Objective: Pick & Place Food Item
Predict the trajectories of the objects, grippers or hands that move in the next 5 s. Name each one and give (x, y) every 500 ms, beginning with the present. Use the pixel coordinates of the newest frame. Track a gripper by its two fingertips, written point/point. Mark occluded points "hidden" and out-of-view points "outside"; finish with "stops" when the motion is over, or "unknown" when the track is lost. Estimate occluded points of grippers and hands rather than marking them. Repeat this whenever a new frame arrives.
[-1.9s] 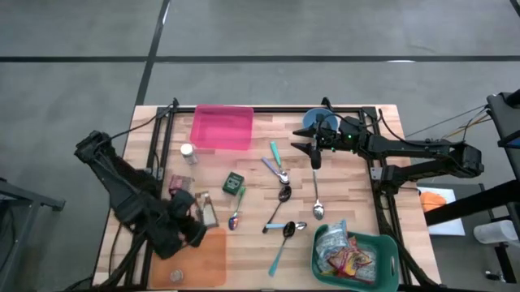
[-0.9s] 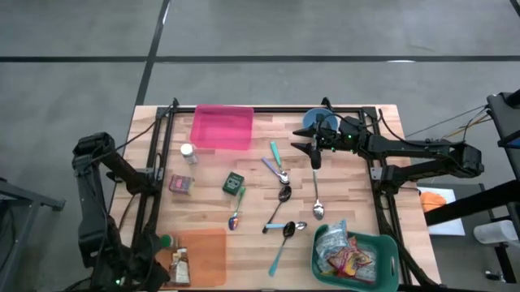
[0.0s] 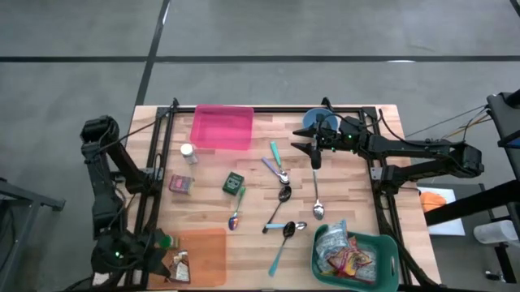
orange and brown food box: (180, 267) (181, 264) (182, 261) (181, 262) (181, 261) (183, 258) (184, 256) (184, 256) (184, 255) (184, 255) (190, 259)
robot's left gripper: (167, 277)/(167, 277) (165, 275)/(165, 275) (166, 270)/(166, 270) (166, 268)/(166, 268) (166, 265)/(166, 265) (166, 263)/(166, 263) (167, 260)/(167, 260) (166, 261)/(166, 261) (167, 260)/(167, 260) stops

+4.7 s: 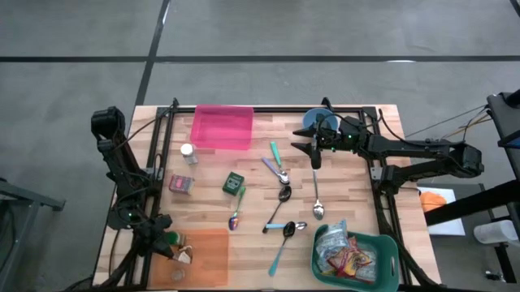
orange and brown food box: (184, 255) (195, 263) stops
robot's left gripper: (167, 260)/(168, 259) (167, 260)/(170, 257) (166, 264)/(167, 261) (167, 262)/(169, 262) (168, 225)/(170, 228) (189, 197)/(191, 203) (197, 166)/(201, 171) (201, 166)/(203, 172) (198, 170)/(202, 174) (195, 169)/(202, 173) (181, 160)/(197, 168)

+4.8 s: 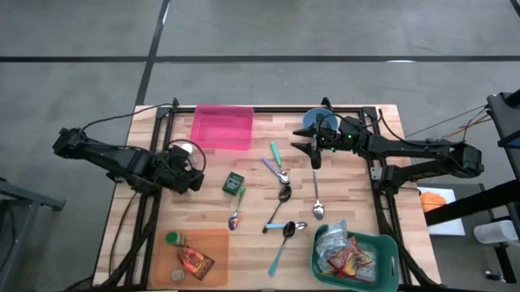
robot's left gripper: (188, 163)/(201, 171) (179, 152)/(196, 159) (177, 147)/(195, 154) (180, 145)/(197, 153) (179, 150)/(197, 151) (179, 151)/(197, 150) (180, 155)/(198, 153) (183, 155)/(198, 153) (183, 157)/(196, 155) (187, 155)/(196, 154) (187, 155)/(196, 154)

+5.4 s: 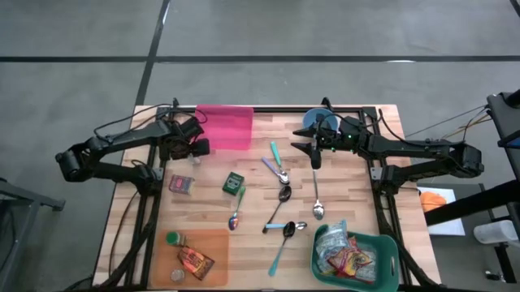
white-capped spice jar: (193, 155) (195, 161) hidden hidden hidden hidden hidden hidden hidden hidden (207, 237)
robot's left gripper: (188, 156)/(197, 155) (192, 164)/(202, 166) (192, 190)/(200, 195) (195, 215)/(203, 221) (201, 232)/(209, 239) (206, 234)/(215, 241) (205, 233)/(213, 240) (204, 233)/(213, 239) (202, 232)/(214, 240) (199, 228)/(213, 237) (196, 213)/(210, 220)

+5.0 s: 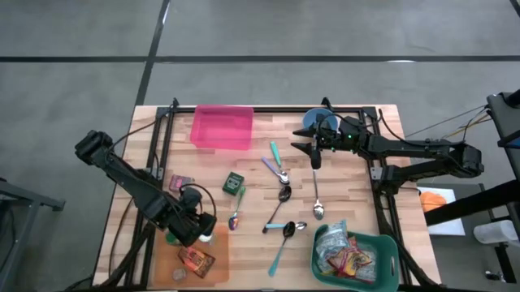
robot's left gripper: (196, 213)/(210, 220) (194, 203)/(209, 210) (183, 191)/(200, 195) (173, 181)/(190, 185) (175, 175)/(185, 189) (181, 176)/(184, 193) (184, 180)/(182, 198) (180, 184)/(178, 200) (179, 183)/(177, 203) (181, 185)/(181, 201) (187, 182)/(189, 198)

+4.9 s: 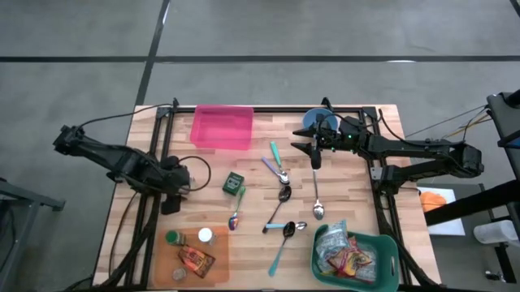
small pink box: (182, 184) hidden hidden (181, 184) (185, 183) (192, 182) (197, 182) (202, 181) stops
robot's left gripper: (186, 182)/(187, 198) (183, 185)/(189, 200) (180, 182)/(192, 190) (181, 185)/(195, 190) (185, 184)/(199, 187) (202, 180)/(214, 184) (213, 174)/(222, 182) (209, 171)/(209, 185) stops

